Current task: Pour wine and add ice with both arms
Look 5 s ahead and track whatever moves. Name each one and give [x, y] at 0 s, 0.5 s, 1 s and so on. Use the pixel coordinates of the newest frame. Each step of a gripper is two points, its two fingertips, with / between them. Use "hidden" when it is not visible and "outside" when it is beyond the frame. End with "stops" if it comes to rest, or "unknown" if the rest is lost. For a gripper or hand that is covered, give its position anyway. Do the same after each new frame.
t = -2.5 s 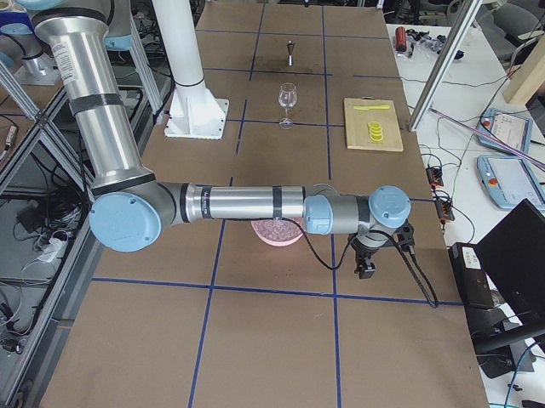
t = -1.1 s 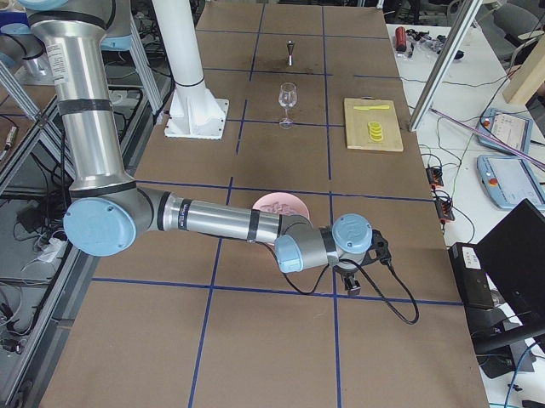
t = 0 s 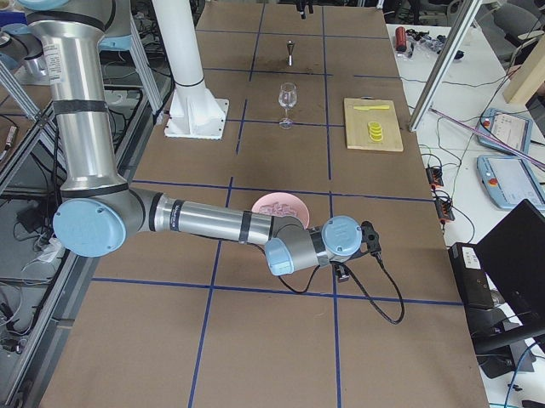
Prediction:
robot's left gripper: [309, 15]/[302, 20] [296, 22]/[289, 27] [289, 27]/[281, 34] [281, 42]/[275, 48] [283, 45]/[279, 51] [288, 48]/[285, 56] [291, 48]/[289, 56] [292, 51]/[289, 58] [292, 54]/[291, 57] [293, 52]/[292, 54] [294, 50]/[292, 52]

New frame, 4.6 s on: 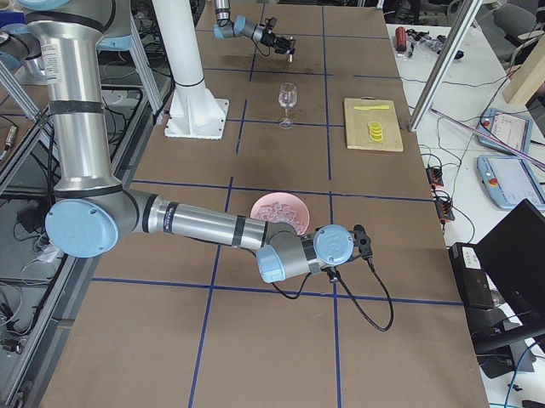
steel jigger: [291, 49] [291, 55] [291, 61] [289, 66] [288, 68] [288, 69] [287, 70] [287, 71] [288, 71] [292, 70] [296, 69]
robot's left gripper: [293, 52]/[292, 54] [294, 51]/[292, 53] [294, 65]/[292, 67] [292, 70]/[290, 72] [292, 73]/[290, 76] [293, 74]/[291, 78] [295, 77]/[292, 81] [298, 74]/[295, 77] [300, 74]/[297, 78] [302, 70]/[300, 74] [302, 71]/[300, 74]

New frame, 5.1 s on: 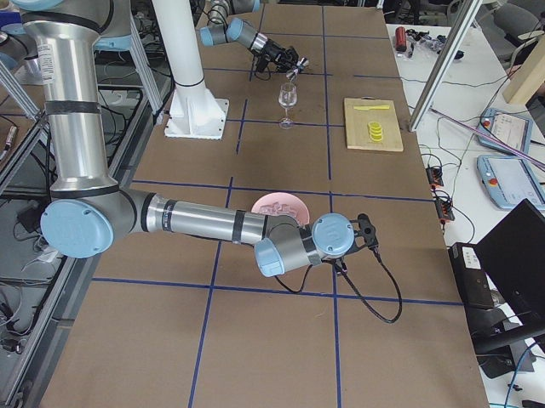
steel jigger: [297, 69] [297, 63] [297, 57] [295, 50] [294, 46] [294, 51] [292, 55] [290, 57] stops
robot's left gripper: [303, 71]/[300, 73] [304, 68]/[302, 72] [303, 60]/[301, 64] [299, 50]/[297, 53] [297, 48]/[295, 50] [296, 54]/[295, 56] [293, 58]/[292, 60] [292, 60]/[290, 62] [291, 61]/[288, 65] [290, 58]/[284, 66] [290, 57]/[283, 65]

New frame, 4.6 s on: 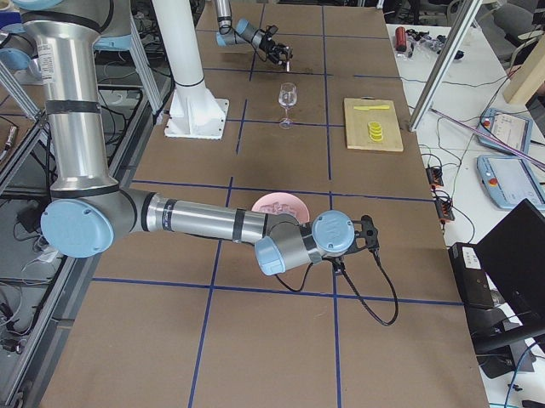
robot's left gripper: [290, 58]/[284, 65] [290, 56]/[283, 64] [284, 52]/[276, 60] [279, 46]/[269, 52] [285, 36]/[277, 42] [295, 22]/[288, 27] [297, 16]/[290, 18] [298, 9]/[294, 11] [301, 7]/[298, 11] stops
robot's right gripper: [330, 233]/[337, 263] [330, 233]/[337, 263] [329, 234]/[336, 264] [328, 235]/[336, 264] [329, 234]/[336, 264] [335, 236]/[343, 266] [333, 233]/[340, 261] [319, 216]/[321, 242] [291, 205]/[288, 230] [282, 206]/[275, 228] [280, 206]/[273, 227]

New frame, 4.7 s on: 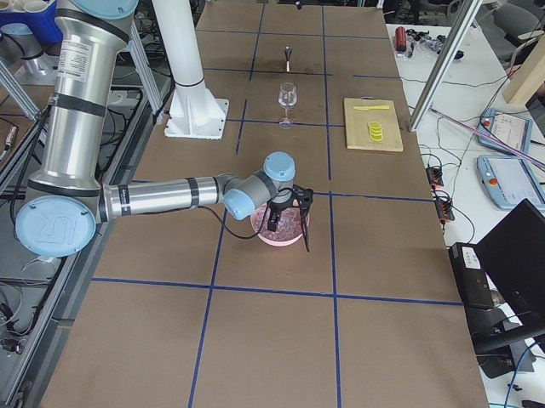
clear ice cube: [278, 228] [278, 228] [278, 228] [282, 200] [292, 146] [292, 111] [286, 89] [283, 76] [284, 80] [285, 84] hidden
robot's right gripper: [280, 205]/[274, 227] [281, 207]/[275, 228] [283, 213]/[279, 228] [283, 212]/[282, 218] [300, 151]/[298, 156] [296, 88]/[294, 92] [290, 70]/[287, 74] [289, 72]/[286, 76] [289, 75]/[286, 80] [295, 69]/[284, 84] [304, 88]/[292, 105]

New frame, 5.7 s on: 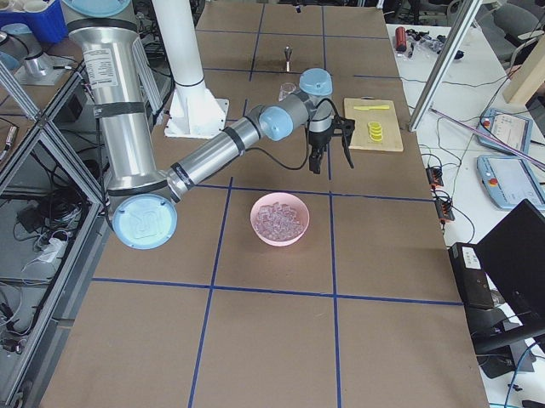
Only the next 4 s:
robot's left gripper: [303, 7]/[298, 13] [296, 12]/[290, 17] [292, 13]/[287, 18] [297, 4]/[292, 10] outside outside outside outside outside
robot's right gripper: [322, 156]/[317, 177] [315, 207]/[315, 233] [309, 231]/[311, 259] [312, 236]/[314, 264] [321, 238]/[324, 266] [321, 233]/[324, 261] [324, 229]/[326, 257] stops

